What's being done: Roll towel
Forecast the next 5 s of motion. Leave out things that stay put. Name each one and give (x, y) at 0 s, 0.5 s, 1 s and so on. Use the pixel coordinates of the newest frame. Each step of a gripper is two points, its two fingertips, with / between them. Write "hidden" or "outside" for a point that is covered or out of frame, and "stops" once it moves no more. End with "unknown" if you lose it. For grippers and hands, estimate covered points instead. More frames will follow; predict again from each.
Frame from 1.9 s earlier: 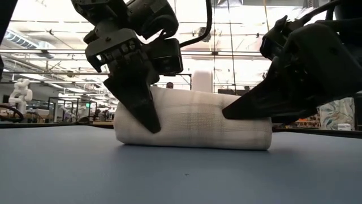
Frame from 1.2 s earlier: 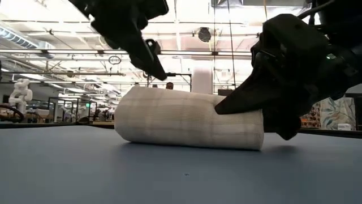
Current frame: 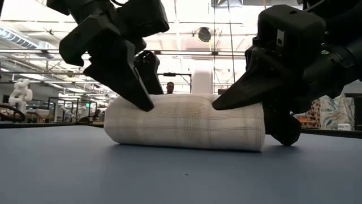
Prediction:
rolled beige plaid towel: (185, 122) (184, 122) (188, 120) (191, 119) (192, 121) (192, 123) (192, 125) (191, 125) (191, 126) (190, 127) (188, 124)
robot's left gripper: (166, 104)/(150, 108) (158, 131)/(144, 135) (147, 135)/(132, 130) (149, 131)/(136, 122) (152, 130)/(140, 120) (152, 130)/(140, 120) (158, 125)/(142, 110) (182, 30)/(162, 1) (187, 86)/(184, 81) (174, 111)/(173, 111) (173, 81)/(172, 80)
robot's right gripper: (230, 134)/(234, 151) (229, 132)/(234, 150) (230, 80)/(235, 120) (226, 39)/(226, 73) (193, 72)/(197, 82) (189, 71)/(191, 74) (189, 110)/(189, 110) (190, 113)/(190, 113) (190, 112)/(190, 113) (195, 122)/(195, 123) (188, 93)/(189, 94)

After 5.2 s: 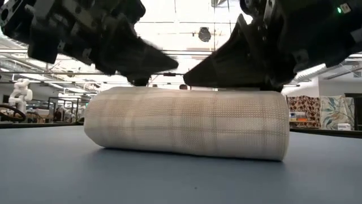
robot's left gripper: (175, 66)/(175, 65) (158, 31)/(156, 30) (149, 98)/(148, 97) (143, 44)/(142, 43) outside (132, 30)/(132, 29) (123, 56)/(123, 56) (115, 63)/(114, 63) (111, 60)/(111, 60) (117, 32)/(117, 32) (104, 33)/(104, 33)
robot's right gripper: (187, 82)/(188, 83) (187, 54)/(188, 55) (192, 112)/(193, 112) (191, 58)/(192, 59) outside (278, 22)/(277, 22) (280, 44)/(279, 44) (288, 61)/(287, 61) (290, 64)/(289, 65) (293, 60)/(291, 61) (298, 43)/(297, 43)

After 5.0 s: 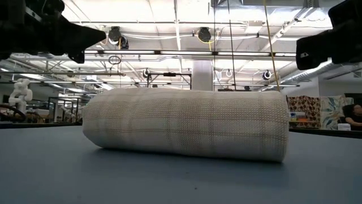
robot's left gripper: (104, 33)/(104, 33) (103, 28)/(103, 28) (88, 31)/(88, 31) (79, 34)/(79, 34) (80, 37)/(80, 37) (84, 40)/(84, 40) (87, 43)/(87, 43) (90, 48)/(90, 48) (92, 53)/(92, 53) (91, 51)/(91, 51) (91, 50)/(91, 50)
robot's right gripper: (298, 43)/(297, 43) (298, 46)/(297, 46) (299, 40)/(299, 41) (295, 45)/(295, 45) (293, 46)/(293, 46) (293, 46)/(293, 46) (293, 46)/(293, 46) (293, 46)/(293, 46) (292, 47)/(292, 47) stops

